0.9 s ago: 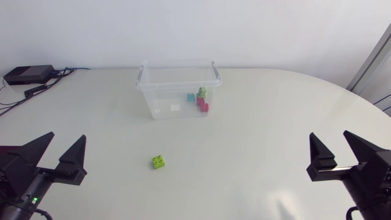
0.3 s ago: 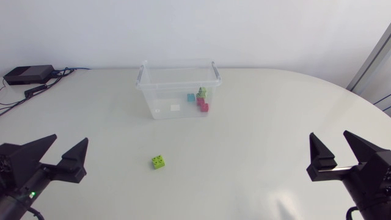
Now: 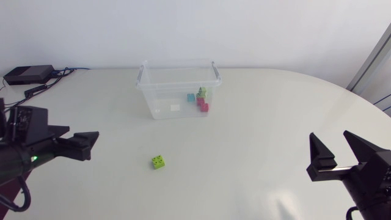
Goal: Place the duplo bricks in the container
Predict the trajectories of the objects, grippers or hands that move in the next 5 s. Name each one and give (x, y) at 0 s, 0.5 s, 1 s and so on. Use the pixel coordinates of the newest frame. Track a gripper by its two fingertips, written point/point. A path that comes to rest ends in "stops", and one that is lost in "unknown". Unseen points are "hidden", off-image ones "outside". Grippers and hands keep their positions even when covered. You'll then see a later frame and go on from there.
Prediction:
lime green duplo brick: (158, 162) (158, 162) (158, 162) hidden hidden hidden (156, 140) (153, 92) (158, 62) (162, 59) (165, 104)
robot's left gripper: (71, 131)/(102, 138) (100, 144)/(122, 158) (134, 146)/(146, 170) (148, 152)/(157, 175) (152, 153)/(161, 174) (152, 157)/(158, 168) (152, 142)/(156, 149) (149, 95)/(156, 101) (155, 65)/(163, 69) (161, 62)/(172, 66) (133, 42)/(158, 50)

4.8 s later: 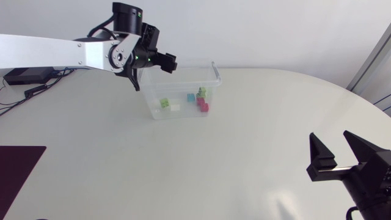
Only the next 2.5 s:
lime green duplo brick: (164, 103) (165, 106) (166, 109) stops
robot's left gripper: (152, 55)/(173, 63) (85, 34)/(117, 40) (62, 64)/(96, 70) (36, 98)/(74, 103) (42, 123)/(79, 126) unknown

